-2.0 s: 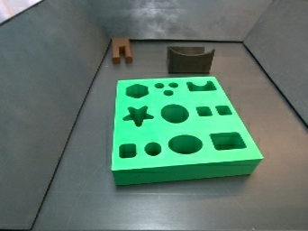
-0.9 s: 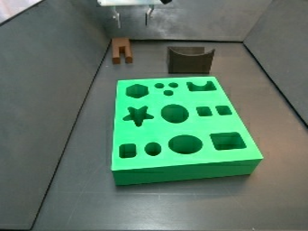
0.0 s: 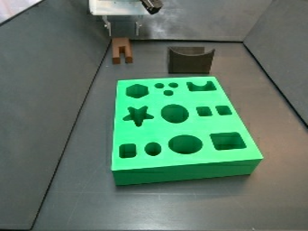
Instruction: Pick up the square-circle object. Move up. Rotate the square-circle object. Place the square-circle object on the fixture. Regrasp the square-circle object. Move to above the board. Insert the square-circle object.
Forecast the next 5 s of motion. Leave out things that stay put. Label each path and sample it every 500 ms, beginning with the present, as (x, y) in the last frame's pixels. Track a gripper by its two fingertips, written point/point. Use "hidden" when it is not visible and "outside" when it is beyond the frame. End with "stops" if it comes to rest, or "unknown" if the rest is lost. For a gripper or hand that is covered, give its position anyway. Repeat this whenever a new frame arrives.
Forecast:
brown two-pronged square-circle block: (122, 50) (122, 50) (123, 50) (126, 50) (126, 50) (126, 50) (128, 49) (131, 49) (131, 43) (131, 33) (135, 30)
gripper: (136, 35)/(113, 36) (133, 40)/(110, 40) (138, 43)/(115, 44) (142, 45)/(120, 46) (142, 45)/(120, 45) (142, 48)/(119, 47) (136, 47)/(126, 47) (138, 47)/(127, 46) (139, 40)/(128, 40) (140, 32)/(129, 32) (145, 28)/(133, 28)

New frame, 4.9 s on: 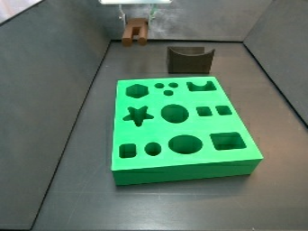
brown two-pronged square-circle block: (136, 30) (131, 29) (128, 28) (125, 28) (123, 27) (122, 25) (125, 24) (128, 23) (133, 22) (135, 22) (137, 26)
gripper: (145, 29)/(133, 29) (144, 28)/(132, 27) (143, 29)/(133, 27) (142, 29)/(134, 26) (140, 30)/(136, 26) (138, 30)/(138, 26) (136, 30)/(141, 26) (134, 29)/(142, 26) (133, 29)/(144, 27) (132, 28)/(144, 27) (131, 30)/(144, 30)

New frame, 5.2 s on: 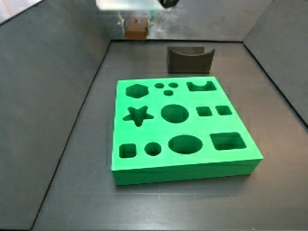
brown two-pronged square-circle block: (137, 29) (137, 41) (138, 48) (138, 51) stops
gripper: (132, 36)/(144, 36) (132, 48)/(144, 48) (133, 55)/(144, 55) (133, 58)/(144, 58) (127, 54)/(152, 54) (126, 40)/(152, 39) (124, 28)/(151, 26) (125, 33)/(150, 28) (128, 35)/(147, 27) (133, 36)/(142, 27) (138, 36)/(138, 26)

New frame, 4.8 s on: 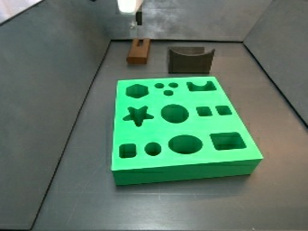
brown two-pronged square-circle block: (139, 51) (139, 51) (139, 51) (139, 51) (139, 51) (139, 51) (139, 51) (139, 51) (138, 51) (138, 43) (137, 29)
gripper: (135, 36)/(140, 26) (141, 36)/(135, 26) (145, 35)/(131, 27) (149, 34)/(127, 28) (151, 32)/(125, 30) (151, 31)/(124, 31) (150, 44)/(124, 43) (150, 54)/(125, 53) (146, 59)/(131, 59) (144, 50)/(133, 49) (145, 38)/(133, 38)

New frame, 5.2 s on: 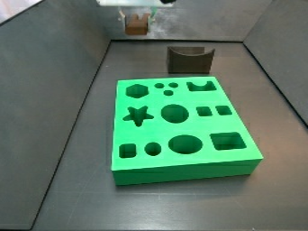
brown two-pronged square-circle block: (137, 24) (136, 10) (134, 0) (148, 0) (165, 0) (180, 1) (189, 4) (195, 8) (194, 11) (194, 21) (192, 43)
gripper: (145, 32)/(132, 32) (144, 16)/(131, 16) (144, 0)/(130, 0) outside/(144, 1) (175, 2)/(158, 3) (190, 3)/(173, 4) (200, 10)/(184, 11) (206, 10)/(190, 11) (206, 10)/(190, 9) (205, 20)/(189, 19) (202, 45)/(187, 45)

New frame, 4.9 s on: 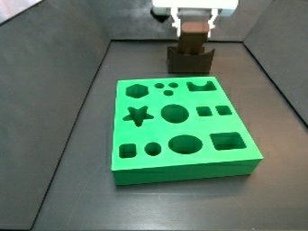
brown two-pronged square-circle block: (192, 41) (192, 51) stops
gripper: (202, 41)/(187, 41) (212, 45)/(180, 45) (218, 20)/(183, 21) (213, 7)/(177, 6) (190, 6)/(153, 6) (169, 23)/(133, 22) (164, 51)/(135, 45) (162, 55)/(140, 42) (159, 56)/(146, 38) (155, 58)/(152, 34) (159, 57)/(159, 32)

